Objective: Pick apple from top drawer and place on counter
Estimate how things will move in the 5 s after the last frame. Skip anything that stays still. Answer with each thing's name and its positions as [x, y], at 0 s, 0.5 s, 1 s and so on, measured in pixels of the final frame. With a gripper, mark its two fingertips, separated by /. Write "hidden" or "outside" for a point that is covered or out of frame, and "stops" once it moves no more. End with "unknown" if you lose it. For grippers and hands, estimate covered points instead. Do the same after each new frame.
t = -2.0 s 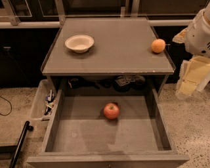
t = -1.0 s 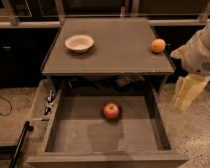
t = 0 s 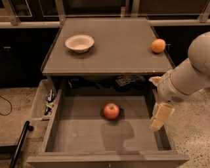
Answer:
robot gripper: [153, 131]/[149, 80] [149, 130]/[148, 81] [139, 127]/[141, 84] [130, 124]/[135, 86] [129, 124]/[135, 86] [121, 123]/[127, 85] [115, 123]/[120, 87] [113, 126]/[115, 91] [111, 128]/[113, 94] [109, 122]/[110, 100] [107, 119]/[109, 102]

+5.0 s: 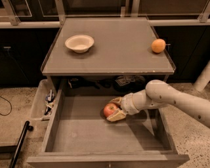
red apple: [111, 111] [113, 110] [120, 107] [131, 98] [140, 81] [147, 67] [149, 63] [142, 52] [136, 46] [131, 43] [129, 46]
robot gripper: [107, 119]/[109, 102] [109, 118]/[111, 101] [115, 116]/[117, 98] [126, 108]/[127, 88] [136, 91]/[137, 71] [142, 77]/[142, 56] [144, 73]/[145, 52] [138, 62]/[139, 42] [132, 54]/[133, 35] [127, 50]/[129, 33] [125, 53]/[127, 37]

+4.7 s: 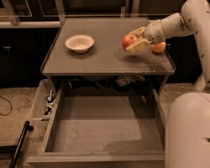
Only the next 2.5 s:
red apple: [131, 43] [128, 47] [127, 49] [127, 50] [126, 51] [126, 52]
robot gripper: [126, 50]/[128, 34] [124, 54]/[126, 38] [123, 56]/[125, 41] [122, 58]/[125, 42] [123, 60]/[125, 43] [123, 61]/[125, 43]

